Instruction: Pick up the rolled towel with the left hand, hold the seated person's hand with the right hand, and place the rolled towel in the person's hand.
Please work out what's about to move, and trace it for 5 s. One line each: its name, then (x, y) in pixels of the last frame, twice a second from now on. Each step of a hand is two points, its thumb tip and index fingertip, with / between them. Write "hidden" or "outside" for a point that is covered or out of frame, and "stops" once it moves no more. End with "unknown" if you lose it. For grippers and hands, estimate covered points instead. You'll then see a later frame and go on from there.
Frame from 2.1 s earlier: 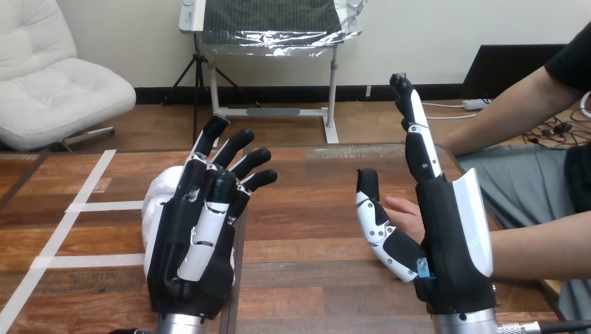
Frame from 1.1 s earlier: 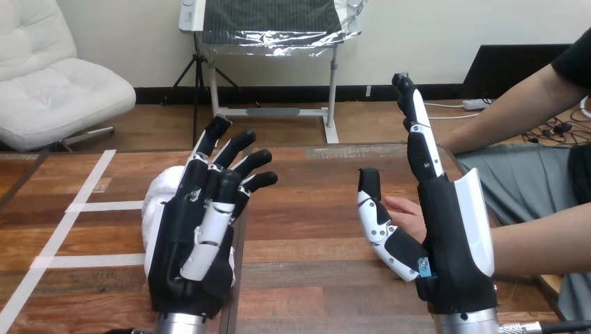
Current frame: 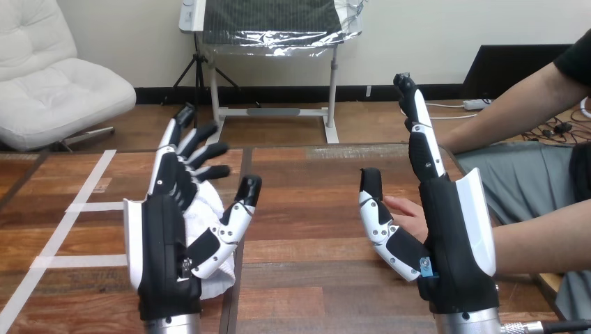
left robot hand: (254, 177)/(190, 107) (254, 167)/(182, 92) (245, 144)/(172, 67) (240, 133)/(162, 58) (239, 135)/(158, 70) (238, 138)/(155, 82) (242, 143)/(155, 96) (245, 160)/(161, 122) (248, 179)/(168, 150) (248, 198)/(172, 173) (244, 206)/(168, 185)
right robot hand: (369, 169)/(401, 75) (368, 170)/(399, 77) (368, 171)/(397, 78) (366, 173)/(394, 81) (365, 175)/(391, 84) (363, 178)/(388, 88) (361, 180)/(384, 92) (362, 180)/(382, 93) (363, 180)/(381, 93) (363, 182)/(380, 95) (362, 183)/(378, 97)
human hand on the right: (427, 152)/(417, 163) (427, 152)/(417, 163) (427, 152)/(417, 163) (427, 152)/(418, 163) (427, 153)/(418, 164) (427, 153)/(418, 164) (428, 154)/(419, 165) (428, 155)/(419, 166) (428, 157)/(419, 167) (418, 138)/(410, 131) (486, 81)/(489, 61)

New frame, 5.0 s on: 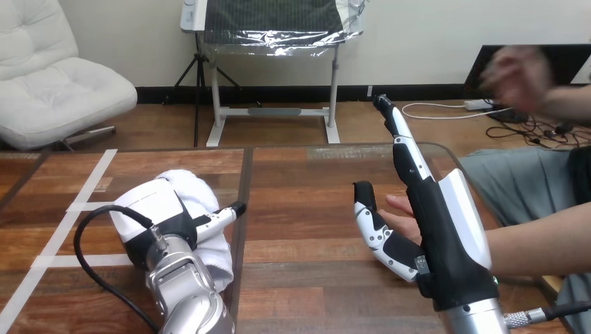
rolled white towel: (188, 233) (188, 234) (189, 235) (190, 236) (192, 238) (193, 239) (192, 240) (192, 240) (200, 241) (223, 241) (253, 246)
left robot hand: (244, 206)/(168, 185) (241, 208)/(167, 190) (238, 209)/(165, 192) (231, 211)/(166, 192) (222, 215)/(170, 189) (217, 220)/(176, 188) (220, 224)/(185, 187) (223, 229)/(195, 186) (231, 228)/(206, 189) (245, 225)/(215, 192) (262, 227)/(228, 206)
right robot hand: (362, 183)/(378, 97) (363, 182)/(375, 97) (364, 181)/(372, 98) (364, 181)/(370, 100) (365, 182)/(369, 101) (365, 181)/(368, 102) (365, 180)/(368, 101) (366, 179)/(368, 100) (366, 180)/(368, 100) (366, 187)/(370, 109) (367, 193)/(371, 115)

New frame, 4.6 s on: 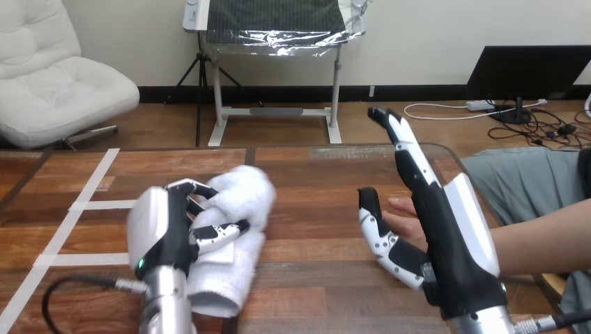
rolled white towel: (229, 241) (259, 247) (282, 236) (274, 208) (250, 175) (252, 176) (254, 178) (259, 177) (266, 176) (274, 176) (286, 177)
left robot hand: (248, 224)/(217, 193) (266, 228)/(230, 209) (273, 218)/(243, 213) (251, 196)/(236, 192) (215, 171)/(217, 159) (217, 172)/(219, 160) (219, 173)/(221, 161) (223, 171)/(225, 159) (227, 167)/(230, 155) (234, 165)/(235, 154) (244, 166)/(241, 155)
right robot hand: (366, 188)/(370, 111) (367, 194)/(372, 117) (368, 196)/(373, 119) (371, 191)/(378, 114) (376, 185)/(385, 105) (379, 186)/(390, 107) (381, 188)/(395, 109) (390, 199)/(403, 117) (404, 217)/(413, 129) (422, 236)/(426, 145) (448, 255)/(443, 166)

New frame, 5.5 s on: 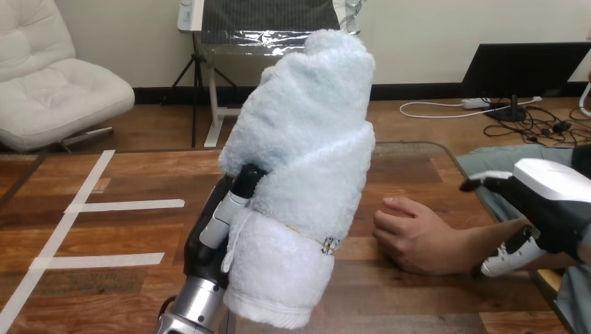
rolled white towel: (297, 178) (295, 183) (293, 184) (292, 184) (291, 185) (289, 187) (288, 188) (287, 188) (285, 188) (284, 187) (282, 185)
left robot hand: (254, 167)/(247, 156) (252, 171)/(245, 159) (250, 171)/(244, 161) (249, 171)/(243, 161) (248, 172)/(242, 162) (246, 174)/(240, 163) (246, 176)/(239, 165) (245, 176)/(239, 165) (243, 175)/(237, 165) (241, 175)/(235, 164) (239, 173)/(233, 162)
right robot hand: (475, 275)/(461, 187) (488, 288)/(468, 205) (497, 298)/(472, 217) (506, 304)/(475, 225) (512, 306)/(478, 228) (516, 308)/(480, 228) (517, 308)/(481, 228) (514, 304)/(480, 228) (506, 304)/(478, 230) (498, 304)/(477, 231) (494, 301)/(478, 231)

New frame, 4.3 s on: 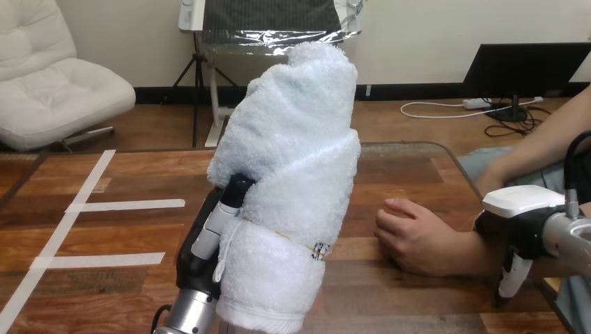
rolled white towel: (284, 187) (283, 185) (281, 183) (279, 182) (278, 182) (276, 182) (276, 183) (284, 187) (289, 186) (295, 181) (298, 175)
left robot hand: (242, 175)/(235, 164) (240, 173)/(234, 163) (238, 171)/(232, 161) (237, 170)/(231, 160) (236, 170)/(231, 160) (236, 170)/(230, 160) (235, 171)/(230, 161) (248, 173)/(240, 162) (255, 173)/(247, 162) (266, 165)/(253, 158) (272, 157)/(260, 152)
right robot hand: (500, 305)/(477, 231) (496, 302)/(477, 231) (492, 299)/(478, 231) (490, 297)/(479, 232) (490, 296)/(479, 232) (490, 295)/(480, 232) (485, 292)/(477, 228) (478, 271)/(474, 205) (470, 250)/(470, 180) (467, 238)/(466, 166) (463, 231)/(464, 158)
human hand on the left: (384, 201)/(377, 220) (385, 203)/(377, 220) (386, 204)/(378, 220) (387, 205)/(377, 220) (387, 205)/(376, 218) (388, 206)/(375, 217) (382, 204)/(368, 214) (375, 181)/(351, 184) (372, 161)/(356, 136) (361, 132)/(352, 99) (358, 134)/(334, 94)
human hand on the right: (477, 195)/(480, 210) (475, 192)/(478, 208) (473, 189)/(476, 206) (471, 187)/(475, 204) (470, 185)/(475, 203) (469, 184)/(474, 201) (467, 184)/(473, 201) (467, 183)/(473, 200) outside outside outside

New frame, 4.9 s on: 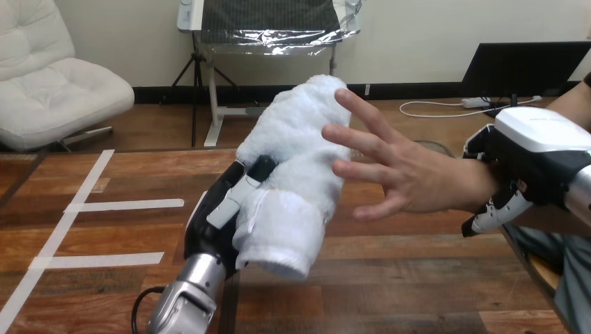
rolled white towel: (295, 175) (310, 174) (325, 172) (335, 176) (343, 183) (350, 187) (356, 185) (358, 185) (358, 184) (367, 169) (375, 153)
left robot hand: (269, 158)/(257, 153) (288, 154)/(274, 150) (306, 149)/(292, 146) (319, 152)/(305, 149) (328, 158)/(314, 155) (336, 162)/(321, 158) (342, 161)/(325, 157) (345, 161)/(328, 156) (345, 161)/(328, 155) (340, 143)/(333, 148) (335, 126)/(339, 141)
right robot hand: (464, 232)/(464, 159) (462, 229)/(463, 154) (460, 226)/(461, 150) (460, 227)/(461, 150) (461, 229)/(462, 152) (461, 231)/(462, 153) (461, 231)/(462, 153) (461, 231)/(461, 153) (461, 231)/(459, 152) (463, 222)/(461, 135) (465, 213)/(463, 117)
human hand on the left: (359, 135)/(336, 93) (354, 134)/(326, 96) (349, 132)/(315, 99) (350, 134)/(317, 110) (354, 137)/(325, 126) (358, 138)/(334, 135) (362, 137)/(343, 133) (364, 136)/(345, 132) (364, 135)/(346, 130) (371, 120)/(354, 114) (379, 105)/(361, 99)

